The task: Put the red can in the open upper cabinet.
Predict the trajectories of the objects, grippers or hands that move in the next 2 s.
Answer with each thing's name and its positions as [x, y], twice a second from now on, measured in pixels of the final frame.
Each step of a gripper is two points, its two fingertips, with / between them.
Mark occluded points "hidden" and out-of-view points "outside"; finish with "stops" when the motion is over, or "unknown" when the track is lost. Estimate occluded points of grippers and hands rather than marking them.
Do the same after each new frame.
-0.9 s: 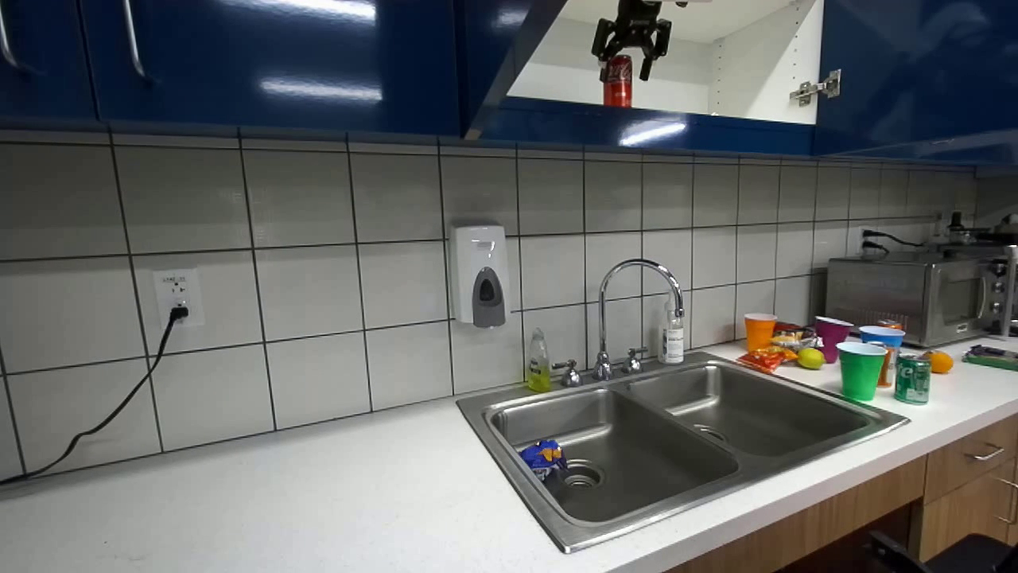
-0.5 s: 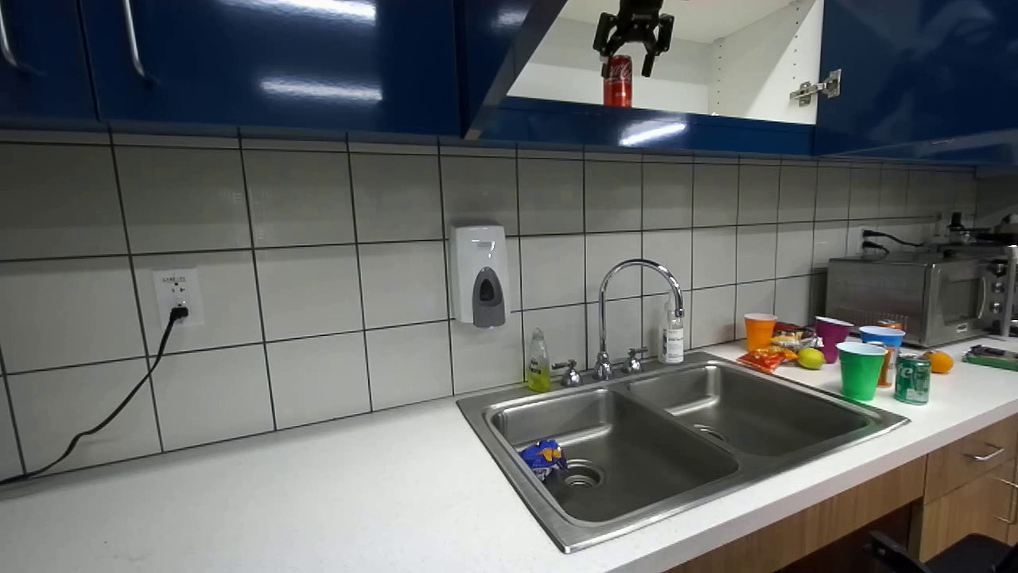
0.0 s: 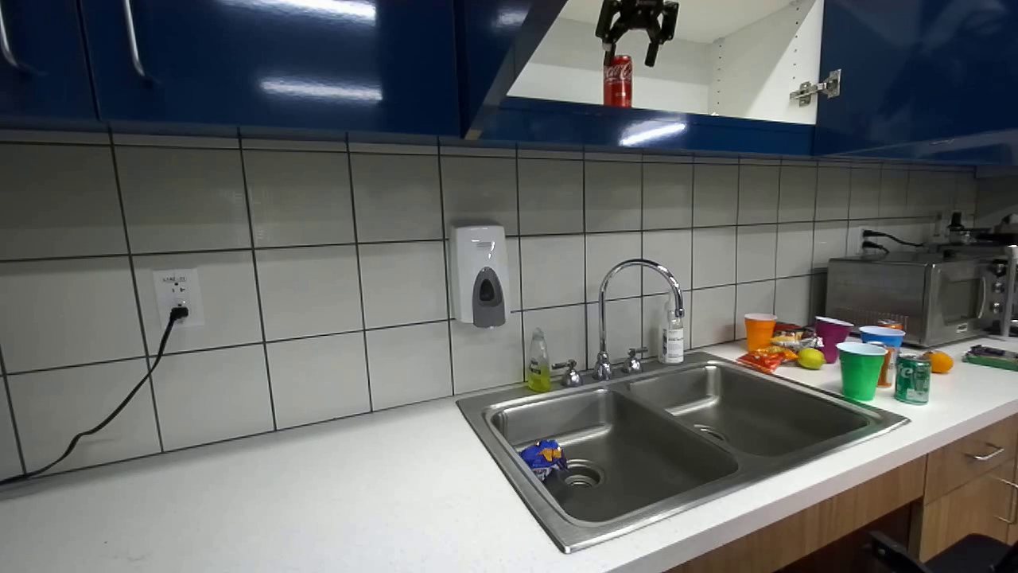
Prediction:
gripper: [648, 65]/[611, 67] [646, 62]/[609, 62] [654, 71]/[614, 68] [666, 88]/[625, 84] [673, 122]/[631, 115]

